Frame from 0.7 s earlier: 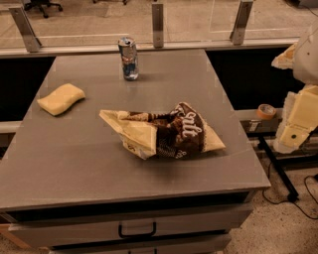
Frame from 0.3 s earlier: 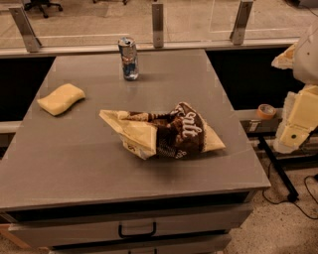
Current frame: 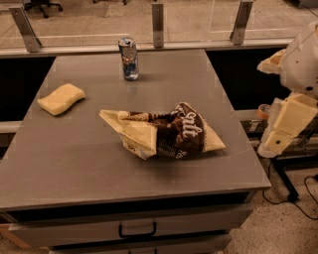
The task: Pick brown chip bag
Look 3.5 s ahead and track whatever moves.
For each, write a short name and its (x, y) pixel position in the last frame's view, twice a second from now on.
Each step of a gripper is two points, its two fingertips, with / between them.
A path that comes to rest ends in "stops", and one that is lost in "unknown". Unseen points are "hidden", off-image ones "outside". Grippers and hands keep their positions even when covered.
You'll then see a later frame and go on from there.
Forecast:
brown chip bag: (163, 133) (163, 133) (160, 135) (157, 139) (147, 150) (147, 152) (152, 146) (156, 138)
robot gripper with yellow fingers: (258, 68)/(264, 154) (215, 84)/(221, 170) (183, 100)/(187, 172) (155, 118)/(158, 166) (139, 134)/(142, 155) (137, 137)/(140, 151) (142, 129)/(144, 139) (148, 121)/(148, 128)

